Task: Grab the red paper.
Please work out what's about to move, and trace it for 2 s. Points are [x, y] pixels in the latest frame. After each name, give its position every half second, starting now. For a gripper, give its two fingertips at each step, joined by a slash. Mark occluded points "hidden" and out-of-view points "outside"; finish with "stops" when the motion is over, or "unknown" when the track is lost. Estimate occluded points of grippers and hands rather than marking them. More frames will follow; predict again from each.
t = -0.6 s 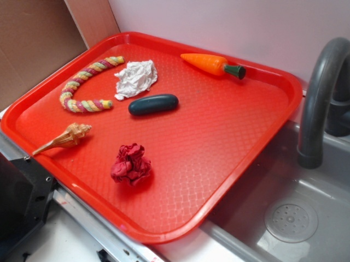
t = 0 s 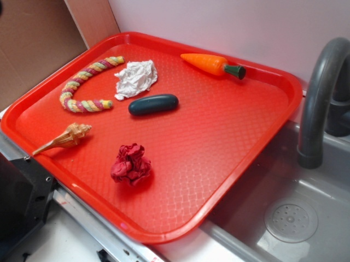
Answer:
robot's right gripper: outside/[4, 16] [92, 54]/[85, 94] [122, 122]/[97, 165] [125, 133]/[106, 174] [136, 142]/[118, 179]

